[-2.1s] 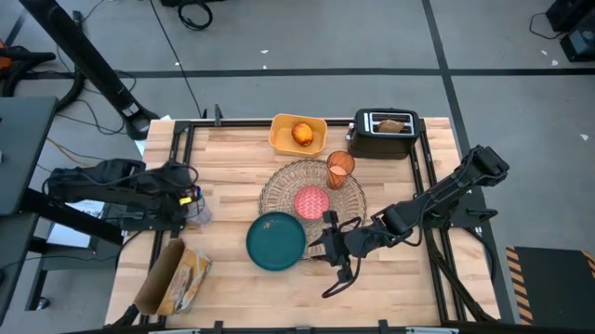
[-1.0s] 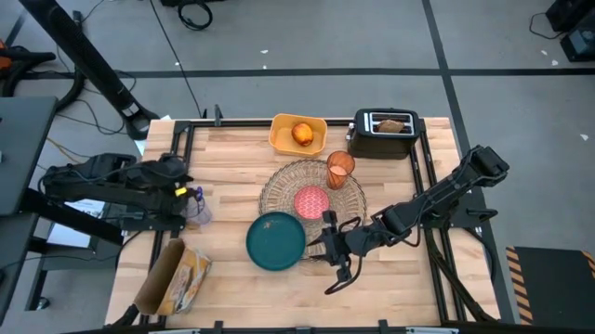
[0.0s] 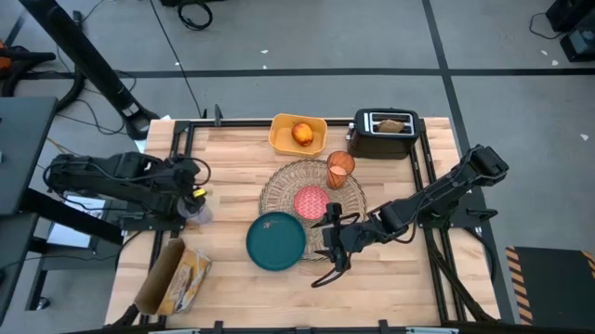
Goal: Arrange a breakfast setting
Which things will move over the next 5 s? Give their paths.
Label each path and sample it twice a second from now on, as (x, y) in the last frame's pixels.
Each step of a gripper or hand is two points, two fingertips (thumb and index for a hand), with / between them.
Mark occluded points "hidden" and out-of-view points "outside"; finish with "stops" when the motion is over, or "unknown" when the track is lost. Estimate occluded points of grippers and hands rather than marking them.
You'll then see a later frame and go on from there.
iridescent metal spoon: (199, 204) (199, 204) (199, 204) (199, 204) (197, 203) (192, 202) (197, 195) (231, 190) (271, 203) (281, 202) (292, 202)
robot's left gripper: (195, 181)/(206, 193) (196, 183)/(208, 196) (197, 185)/(209, 197) (199, 188)/(206, 195) (198, 189)/(205, 196) (192, 179)/(197, 188) (185, 166)/(188, 175) (233, 172)/(233, 184) (275, 192)/(274, 206) stops
robot's right gripper: (315, 251)/(312, 228) (315, 252)/(312, 229) (315, 252)/(312, 229) (315, 252)/(312, 229) (315, 252)/(312, 229) (315, 252)/(312, 229) (301, 246)/(300, 222) (280, 224)/(281, 204) (274, 209)/(277, 191) (275, 208)/(276, 199) (276, 205)/(276, 204)

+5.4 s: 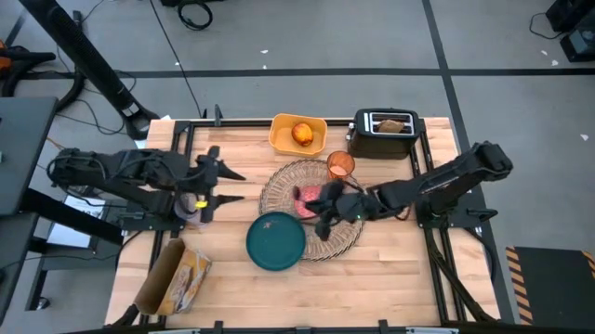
iridescent metal spoon: (300, 201) (339, 216) (345, 218) stops
robot's left gripper: (246, 180)/(244, 198) (249, 183)/(249, 200) (248, 184)/(247, 201) (248, 189)/(246, 206) (245, 193)/(243, 210) (243, 202)/(238, 219) (244, 202)/(240, 219) (255, 172)/(255, 189) (253, 165)/(255, 180) stops
robot's right gripper: (305, 206)/(305, 205) (348, 222)/(348, 222) (345, 214)/(346, 214) (344, 214)/(345, 214) (342, 213)/(346, 213) (339, 211)/(343, 210) (322, 203)/(326, 199) (298, 153)/(310, 140) (295, 136)/(310, 124) stops

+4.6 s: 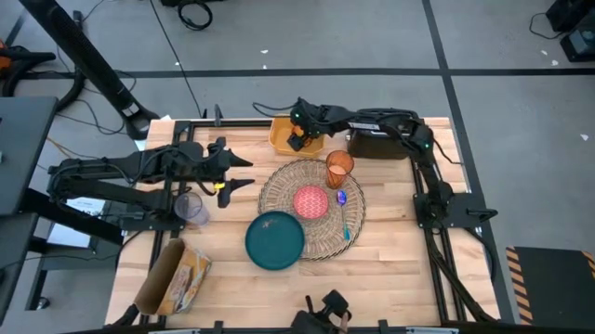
red and yellow apple: (302, 135) (302, 135) (295, 137) (290, 138) (289, 138) (289, 138) (288, 138) (287, 138) (287, 137) (281, 126) (281, 162)
human hand: (327, 327)/(346, 314) (329, 327)/(348, 314) (326, 329)/(344, 318) (314, 331)/(332, 318) (315, 330)/(334, 317) (316, 325)/(329, 306) (321, 321)/(324, 300) (318, 320)/(322, 302) (318, 321)/(323, 304) outside outside
robot's left gripper: (253, 165)/(255, 180) (253, 165)/(254, 181) (253, 165)/(254, 181) (253, 165)/(254, 181) (253, 165)/(254, 181) (253, 165)/(254, 181) (252, 164)/(254, 179) (252, 161)/(255, 176) (252, 161)/(254, 176) (247, 155)/(249, 171) (250, 149)/(252, 165)
robot's right gripper: (295, 139)/(309, 127) (296, 139)/(311, 128) (292, 135)/(309, 125) (283, 139)/(298, 127) (286, 145)/(298, 131) (287, 143)/(294, 126) (288, 147)/(292, 130) (285, 149)/(290, 133) (286, 147)/(290, 132) (280, 137)/(282, 118) (281, 172)/(281, 149)

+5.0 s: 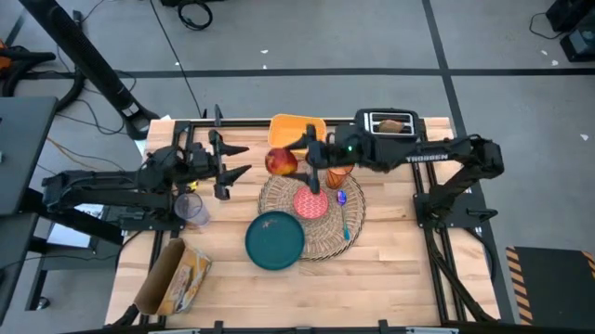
red and yellow apple: (281, 162) (275, 166) (275, 165) (278, 167) (282, 170) (285, 173) stops
robot's left gripper: (250, 149)/(252, 165) (263, 152)/(264, 168) (267, 157)/(268, 162) (268, 157)/(268, 158) (277, 160)/(278, 161) (286, 165)/(286, 166) (287, 170)/(287, 171) (284, 164)/(287, 168) (286, 163)/(289, 173) (283, 159)/(286, 172) (283, 168)/(282, 183)
robot's right gripper: (281, 172)/(281, 149) (274, 178)/(275, 155) (274, 176)/(276, 152) (275, 177)/(277, 150) (303, 171)/(307, 144) (311, 190)/(313, 163) (316, 193)/(318, 167) (318, 195)/(320, 168) (321, 190)/(323, 164) (343, 150)/(353, 128) (384, 132)/(393, 115)

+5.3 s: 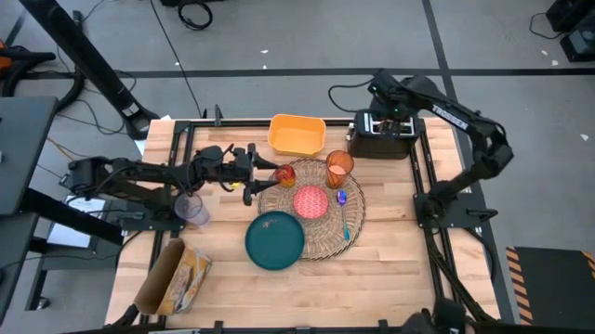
slice of toast: (390, 128) (390, 128) (390, 128) (390, 125) (357, 154) (327, 183) (301, 213) (275, 242) (276, 233) stops
robot's left gripper: (280, 169)/(279, 183) (273, 169)/(272, 184) (273, 169)/(272, 184) (272, 167)/(271, 182) (273, 162)/(273, 177) (261, 184)/(259, 200) (254, 212)/(250, 230) (244, 231)/(237, 248) (243, 233)/(236, 251) (232, 222)/(228, 239) (203, 215)/(206, 228)
robot's right gripper: (391, 126)/(396, 112) (386, 131)/(388, 123) (386, 128)/(386, 128) (389, 119)/(390, 118) (363, 136)/(363, 135) (325, 198)/(325, 198) (295, 257)/(295, 257) (281, 246)/(280, 245) (283, 237)/(282, 236) (289, 243)/(286, 230) (298, 247)/(294, 230)

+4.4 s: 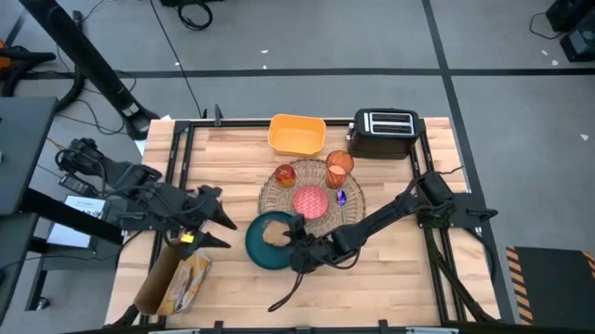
yellow cereal box: (174, 278) (174, 278) (174, 278) (174, 278) (174, 278) (174, 278) (172, 278) (168, 277) (179, 270) (200, 259) (221, 249)
robot's left gripper: (237, 230)/(231, 247) (205, 209)/(209, 223) (193, 222)/(197, 232) (172, 246)/(178, 254) (153, 250)/(164, 261) (155, 254)/(168, 265) (163, 264)/(169, 271) (165, 263)/(165, 264) (178, 254)/(178, 254) (203, 240)/(203, 240) (204, 238)/(204, 238)
robot's right gripper: (287, 243)/(284, 233) (297, 248)/(292, 231) (306, 235)/(304, 219) (300, 222)/(300, 205) (299, 223)/(299, 206) (304, 237)/(303, 220) (309, 256)/(306, 239) (299, 268)/(296, 250) (264, 270)/(262, 241) (252, 253)/(252, 223) (266, 257)/(265, 227)

